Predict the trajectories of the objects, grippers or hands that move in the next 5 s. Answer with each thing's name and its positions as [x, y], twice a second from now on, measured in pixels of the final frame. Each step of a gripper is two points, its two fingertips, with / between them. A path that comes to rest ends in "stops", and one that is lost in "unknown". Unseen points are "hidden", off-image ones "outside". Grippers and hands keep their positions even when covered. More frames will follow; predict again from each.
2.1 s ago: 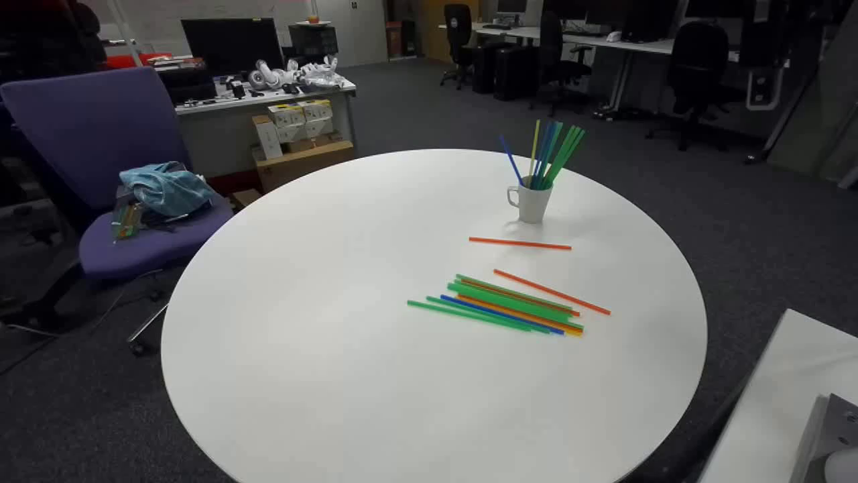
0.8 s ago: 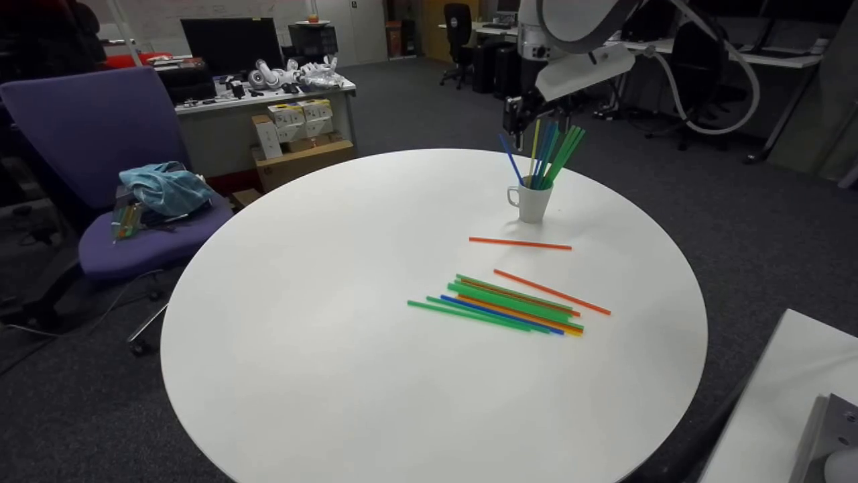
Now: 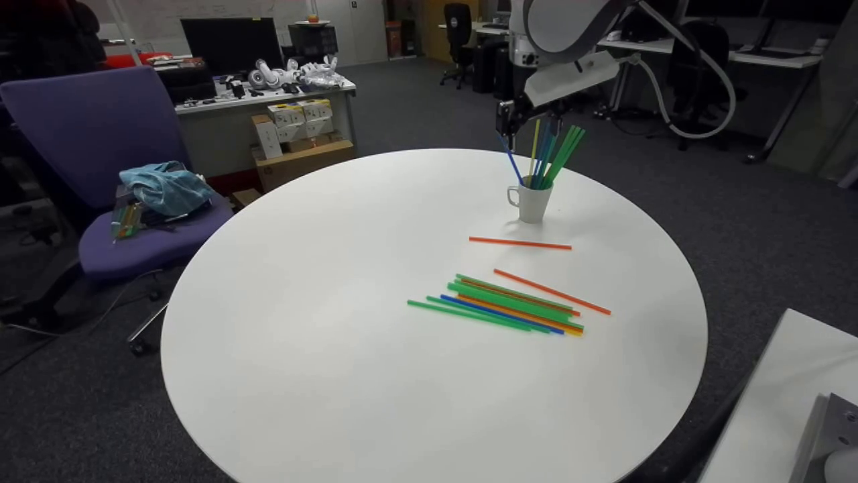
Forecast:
blue straw: [519, 176] [519, 176] [519, 176] [519, 176] [520, 171] [523, 152] [562, 156] [567, 209] [531, 239] [524, 242] [560, 269]
gripper: [552, 134]/[513, 149] [523, 138]/[486, 151] [516, 151]/[484, 166] [513, 151]/[490, 163] [511, 147]/[506, 149] [509, 116]/[508, 117] [538, 118]/[537, 119] [532, 175]/[532, 175] [504, 205]/[503, 205] [491, 211]/[490, 211] [531, 233]/[530, 234]

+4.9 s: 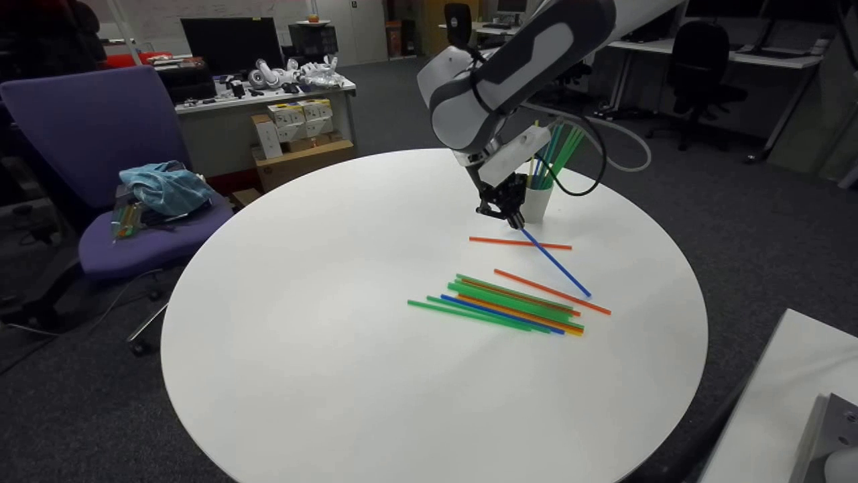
blue straw: [552, 259] [580, 295] [611, 293] [625, 283] [638, 274] stops
gripper: [520, 227]/[519, 227] [554, 242]/[547, 248] [572, 229]/[549, 251] [585, 206]/[545, 227] [578, 178]/[534, 190] [545, 169]/[509, 170] [541, 150]/[511, 143] [544, 121]/[517, 112] [546, 124]/[518, 114] [545, 127]/[517, 118] [559, 142]/[533, 136]

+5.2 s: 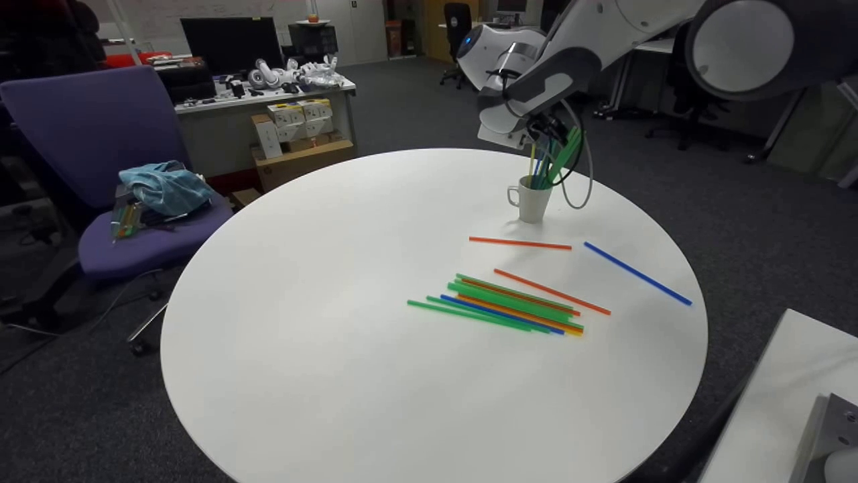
bundle of green and blue straws: [547, 169] [547, 169] [547, 169] [547, 169] [547, 169] [547, 169] [547, 169] [541, 152] [533, 129] [525, 106] [514, 93]
yellow straw: [532, 168] [531, 168] [530, 168] [530, 168] [530, 168] [531, 168] [526, 170] [519, 171] [513, 171] [506, 172] [505, 172]
gripper: [565, 144]/[538, 138] [567, 143]/[541, 137] [569, 144]/[543, 138] [570, 145]/[544, 140] [574, 146]/[548, 140] [577, 149]/[553, 144] [571, 150]/[562, 148] [564, 143]/[563, 142] [556, 118]/[555, 118] [549, 79]/[548, 78] [538, 61]/[536, 61]

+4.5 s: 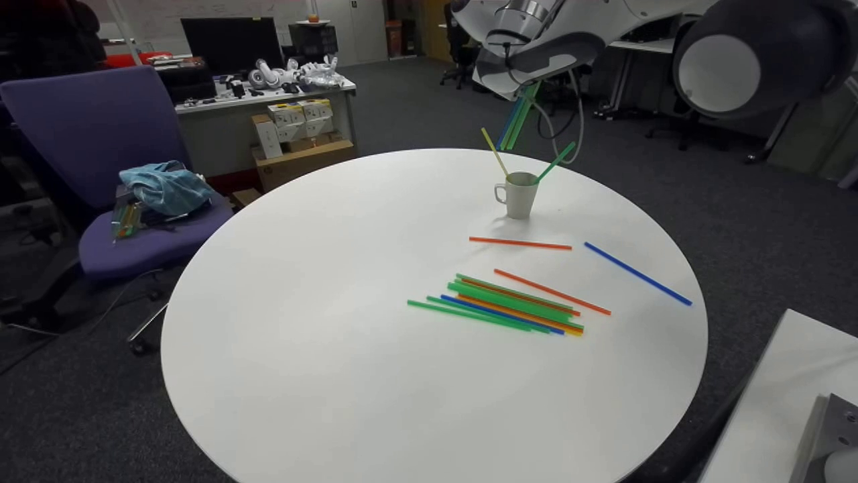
bundle of green and blue straws: [524, 105] [513, 93] [501, 93] [487, 100] [471, 142] [495, 193] [524, 222] [548, 240] [564, 251] [570, 257] [572, 265]
gripper: [549, 76]/[547, 76] [537, 60]/[535, 59] [522, 29]/[520, 29] [495, 47]/[493, 47] [463, 106]/[461, 107] [478, 170]/[476, 171] [498, 209]/[497, 210] [509, 233]/[508, 235] [522, 254]/[522, 255] [526, 255]/[525, 256] [528, 263]/[527, 264]

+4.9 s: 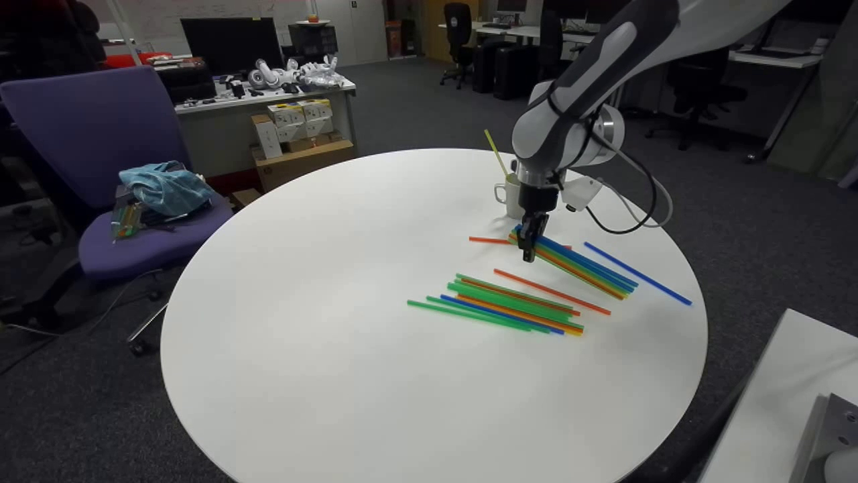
bundle of green and blue straws: [572, 262] [569, 274] [566, 286] stops
gripper: [528, 261]/[528, 262] [525, 266]/[524, 267] [526, 268]/[524, 271] [529, 270]/[524, 276] [531, 266]/[522, 275] [519, 233]/[498, 243] [502, 209]/[473, 210] [481, 199]/[452, 192] [479, 173]/[456, 162] [479, 172]/[454, 167] [466, 145]/[442, 156]

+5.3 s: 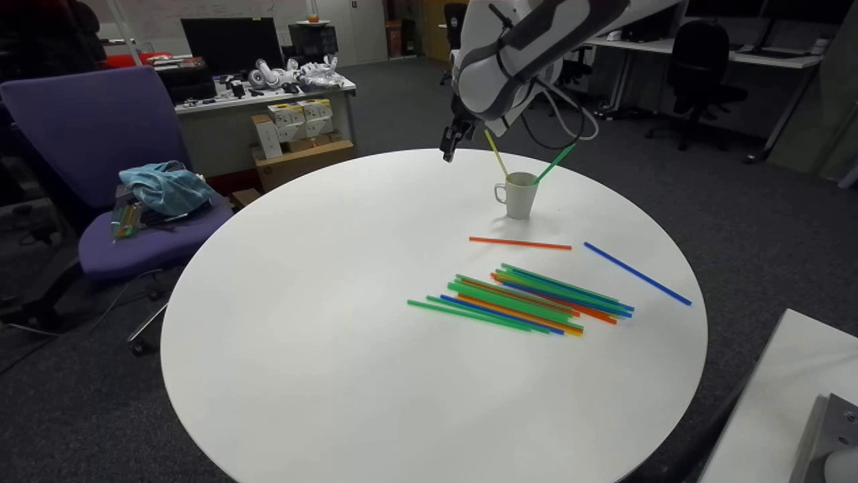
yellow straw: [505, 172] [505, 172] [505, 172] [505, 172] [505, 172] [508, 171] [517, 170] [527, 169] [534, 172] [539, 177] [544, 181]
gripper: [467, 139]/[449, 160] [466, 135]/[458, 163] [455, 139]/[459, 169] [469, 149]/[484, 172] [477, 149]/[498, 167] [491, 145]/[514, 161] [496, 135]/[519, 151] [524, 146]/[549, 161] [547, 152]/[573, 167] [553, 163]/[570, 172] [559, 170]/[560, 170]

